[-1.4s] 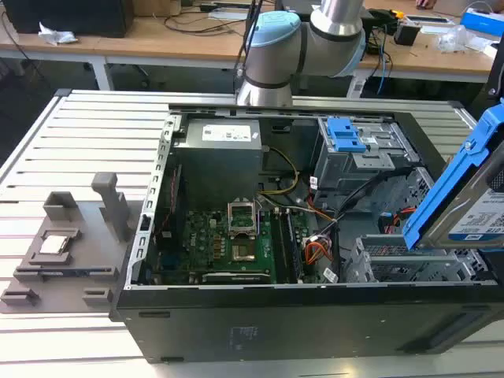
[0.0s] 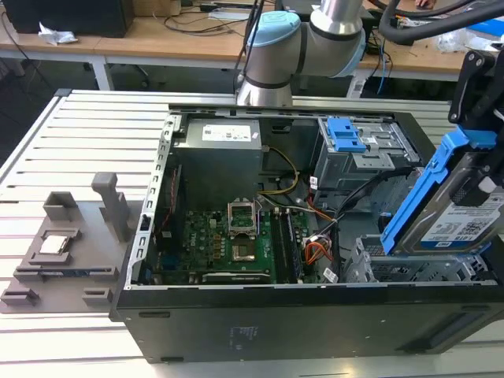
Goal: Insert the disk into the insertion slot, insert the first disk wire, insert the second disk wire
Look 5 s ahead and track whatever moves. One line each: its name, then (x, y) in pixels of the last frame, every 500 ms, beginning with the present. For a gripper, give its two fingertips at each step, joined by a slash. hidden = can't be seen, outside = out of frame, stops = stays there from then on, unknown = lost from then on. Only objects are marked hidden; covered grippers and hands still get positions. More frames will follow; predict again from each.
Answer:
hard disk in blue caddy: (463, 198) (455, 200) (447, 203) (439, 206) (435, 209) (432, 212) (429, 215) (426, 218) (424, 221) (422, 222) (420, 224)
gripper: (448, 178)/(463, 199) (429, 181)/(441, 200) (425, 186)/(436, 205) (421, 192)/(432, 211) (419, 194)/(431, 213) (415, 201)/(425, 221) (413, 204)/(423, 224) (412, 206)/(422, 225) (411, 208)/(420, 227) (409, 210)/(419, 229) (408, 212)/(418, 231)

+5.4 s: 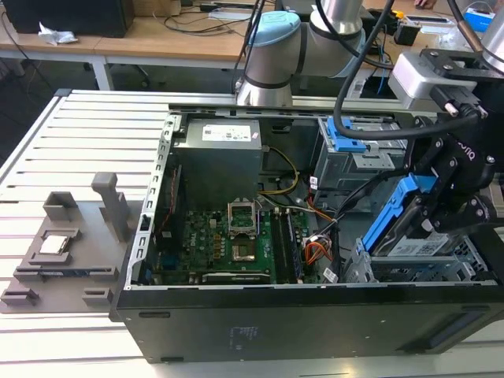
hard disk in blue caddy: (419, 226) (417, 228) (407, 243) (401, 255) (396, 266) stops
gripper: (407, 213)/(417, 232) (406, 215)/(416, 234) (406, 216)/(415, 235) (405, 213)/(417, 237) (405, 213)/(417, 237) (410, 225)/(410, 226) (410, 225)/(410, 226) (410, 225)/(410, 226) (415, 225)/(415, 226) (419, 225)/(419, 226) (424, 229)/(424, 230)

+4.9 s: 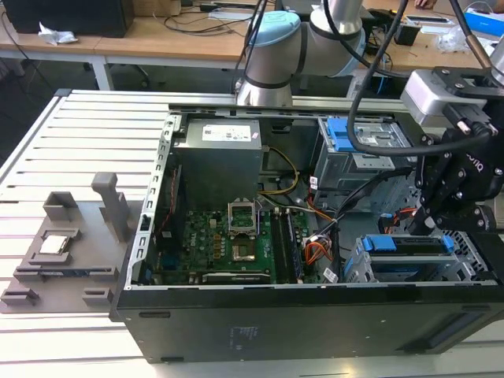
gripper: (422, 229)/(422, 230) (431, 230)/(431, 230) (431, 230)/(431, 230) (431, 230)/(431, 230) (426, 221)/(437, 240) (425, 220)/(438, 239) (423, 217)/(437, 236) (424, 215)/(438, 233) (426, 209)/(441, 227) (428, 203)/(442, 219) (428, 198)/(442, 213)

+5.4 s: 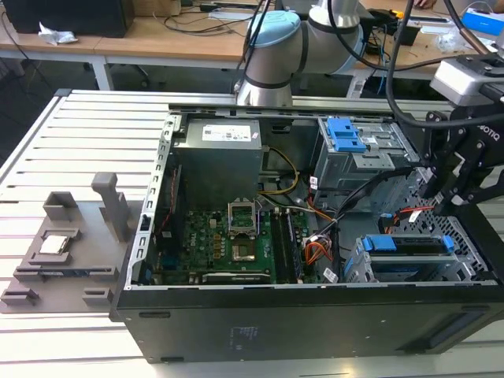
red and orange power cable with black connector: (417, 210) (417, 210) (418, 210) (418, 210) (415, 211) (412, 213) (412, 218) (411, 220) stops
gripper: (430, 195)/(445, 210) (437, 197)/(452, 212) (439, 200)/(454, 214) (444, 205)/(449, 209) (444, 205)/(449, 210) (438, 210)/(443, 215) (439, 218)/(443, 223) (438, 222)/(442, 226) (434, 222)/(438, 226) stops

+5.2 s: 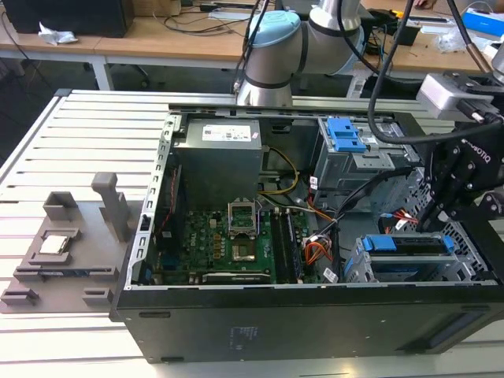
gripper: (431, 221)/(434, 225) (430, 221)/(433, 225) (430, 221)/(432, 225) (432, 227)/(435, 232) (432, 230)/(434, 235) (432, 231)/(434, 236) (430, 234)/(432, 239) (427, 235)/(430, 240) (431, 227)/(436, 237) (445, 216)/(445, 217) (447, 214)/(447, 215)

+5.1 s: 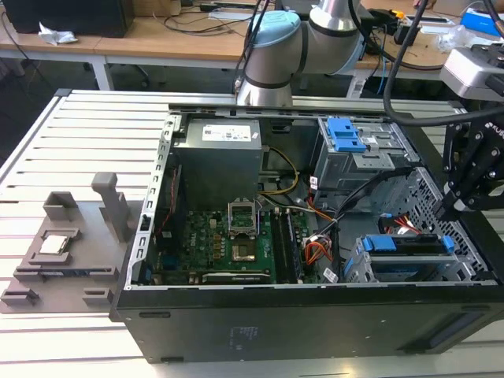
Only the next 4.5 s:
gripper: (447, 214)/(447, 215) (447, 214)/(447, 214) (447, 214)/(447, 214) (443, 208)/(452, 221) (425, 206)/(433, 219) (413, 206)/(420, 220) (406, 208)/(413, 221) (394, 204)/(400, 217) (385, 204)/(392, 215) (386, 207)/(393, 218)

